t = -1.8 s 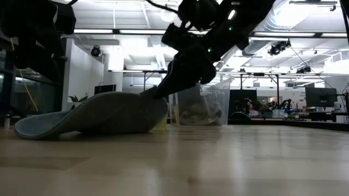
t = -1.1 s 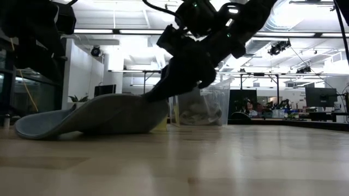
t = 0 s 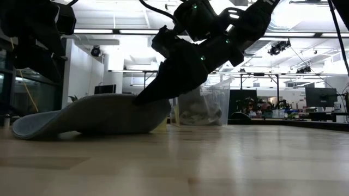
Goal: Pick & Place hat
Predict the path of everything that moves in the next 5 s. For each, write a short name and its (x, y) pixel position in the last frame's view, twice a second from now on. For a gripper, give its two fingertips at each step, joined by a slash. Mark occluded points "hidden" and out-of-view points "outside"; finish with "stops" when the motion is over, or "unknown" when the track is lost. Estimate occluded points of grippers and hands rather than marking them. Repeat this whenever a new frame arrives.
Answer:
gray baseball cap: (99, 116) (123, 104) (153, 58) (164, 36) (164, 32) (173, 39) (176, 43) (176, 41) (174, 34) (178, 27) (187, 32)
robot's left gripper: (57, 68)/(61, 45) (57, 67)/(62, 44) (62, 62)/(67, 36) (83, 49)/(88, 21) (104, 36)/(113, 10) (112, 41)/(124, 20) (129, 36)/(137, 15) (131, 32)/(138, 11) (134, 33)/(141, 11) stops
robot's right gripper: (132, 100)/(133, 101) (144, 86)/(144, 87) (171, 34)/(171, 34) (177, 10)/(177, 10) (175, 12)/(175, 12) (178, 17)/(178, 17) (178, 17)/(178, 17) (179, 15)/(179, 15) (182, 9)/(183, 9) (188, 2)/(188, 1) (194, 8)/(194, 8)

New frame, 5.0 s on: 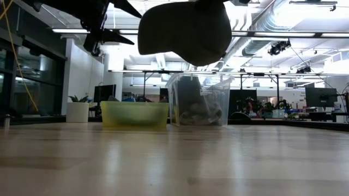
gray baseball cap: (187, 32) (178, 22) (164, 23) (160, 18) (160, 14) (162, 16) (162, 17) (162, 21) (164, 24) (147, 27) (139, 32)
robot's left gripper: (135, 32)/(142, 9) (134, 34)/(141, 12) (141, 31)/(148, 8) (143, 26)/(148, 9) (144, 22)/(147, 13) (145, 17)/(146, 17) (146, 17)/(146, 17) (146, 14)/(146, 14) (149, 17)/(149, 17) (142, 26)/(142, 26) (128, 23)/(128, 23)
robot's right gripper: (194, 8)/(194, 8) outside outside outside outside outside outside outside outside outside outside

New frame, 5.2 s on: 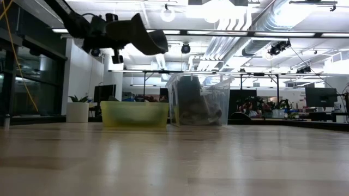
gray baseball cap: (138, 35) (143, 38) (148, 42) (151, 42) (152, 40) (152, 38) (153, 38) (157, 42) (163, 48) (161, 45) (147, 49)
robot's left gripper: (135, 31)/(135, 31) (135, 40)/(135, 40) (142, 42)/(142, 42) (151, 33)/(151, 33) (152, 32)/(152, 32) (152, 32)/(152, 32) (152, 32)/(152, 32) (153, 34)/(152, 30) (152, 38)/(148, 25) (152, 15)/(147, 4) outside
robot's right gripper: outside outside (204, 12)/(206, 14) (187, 23)/(189, 29) (175, 26)/(176, 33) (167, 28)/(168, 34) (167, 29)/(167, 30) (167, 31)/(167, 31) (170, 34)/(170, 34) (168, 28)/(168, 28) (162, 37)/(162, 37)

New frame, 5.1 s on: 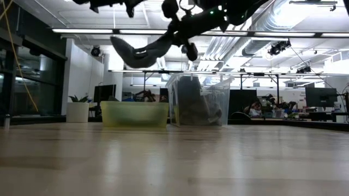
gray baseball cap: (141, 52) (132, 64) (128, 75) (134, 81) (143, 84) (147, 86) (146, 90) (147, 94) (147, 97) stops
robot's right gripper: (159, 40)/(159, 40) (150, 50)/(150, 51) (150, 60)/(150, 60) (150, 64)/(150, 65) (147, 63)/(151, 66) (142, 53)/(147, 59) (142, 57)/(145, 61) (153, 60)/(156, 62) (152, 55)/(154, 57) (140, 64)/(141, 65) (130, 72)/(134, 72)

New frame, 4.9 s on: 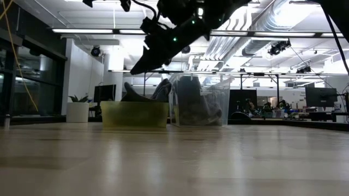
robot's right gripper: (131, 71)/(134, 71) (123, 83)/(131, 79) (123, 86)/(133, 81) (127, 86)/(133, 83) (123, 81)/(124, 81) (132, 71)/(132, 71) (126, 83)/(126, 83) (120, 83)/(122, 84) (119, 66)/(126, 68) (148, 53)/(150, 57) (192, 30)/(193, 35)

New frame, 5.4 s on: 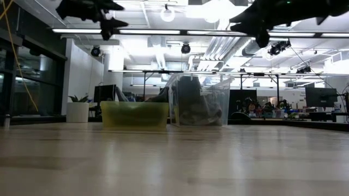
robot's left gripper: (125, 13)/outside (138, 20)/(137, 5) (131, 33)/(132, 18) (112, 39)/(114, 25) (97, 28)/(96, 14) (92, 34)/(92, 20) (92, 35)/(92, 21) (91, 35)/(92, 21) (92, 35)/(92, 21) (90, 49)/(93, 39) (89, 52)/(93, 45)
robot's right gripper: (227, 21)/(227, 27) (243, 16)/(242, 23) (270, 11)/(267, 19) (278, 11)/(275, 19) (281, 12)/(278, 20) (271, 7)/(268, 16) (275, 12)/(271, 21) (276, 20)/(272, 29) (278, 23)/(273, 32) (271, 39)/(269, 44) (268, 42)/(269, 46)

